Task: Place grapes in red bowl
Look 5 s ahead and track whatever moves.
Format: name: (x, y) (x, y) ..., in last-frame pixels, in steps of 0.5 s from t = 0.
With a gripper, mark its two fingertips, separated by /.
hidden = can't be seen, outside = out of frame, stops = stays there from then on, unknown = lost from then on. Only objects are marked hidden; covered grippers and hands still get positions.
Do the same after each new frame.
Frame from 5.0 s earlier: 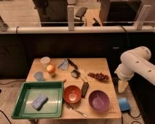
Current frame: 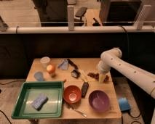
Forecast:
bunch of dark red grapes: (99, 77) (99, 76) (100, 75) (100, 75) (100, 74) (101, 73) (101, 72) (101, 71) (101, 71) (102, 70) (102, 69)
robot's right gripper: (99, 81)/(96, 67) (98, 81)/(95, 67) (97, 80)/(94, 67) (96, 81)/(93, 68) (96, 81)/(92, 69) (96, 81)/(93, 69) (94, 77)/(93, 73) (94, 74)/(94, 73) (96, 71)/(95, 69) (97, 69)/(97, 67) (98, 69)/(97, 67)

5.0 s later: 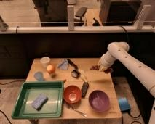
bunch of dark red grapes: (102, 69) (102, 71) (103, 73) (103, 75) (103, 77) (104, 79) (104, 82) (104, 84) (104, 86) (105, 88) (104, 89)
robot's right gripper: (98, 69)/(97, 67) (99, 69)/(98, 68) (100, 71)/(99, 69) (101, 73)/(100, 71) (103, 75)/(102, 73) (104, 78)/(103, 76) (104, 82)/(103, 80) (104, 85)/(103, 83) (103, 88)/(102, 86) (103, 89)/(101, 87) (102, 90)/(100, 88)

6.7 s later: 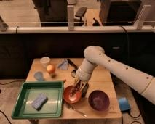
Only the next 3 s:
bunch of dark red grapes: (77, 88) (75, 88) (72, 87) (70, 87) stops
robot's right gripper: (76, 89)/(74, 88) (71, 90)/(69, 89) (68, 90)/(66, 89) (68, 90)/(66, 89) (68, 90)/(66, 89) (70, 90)/(65, 88) (75, 92)/(60, 85)

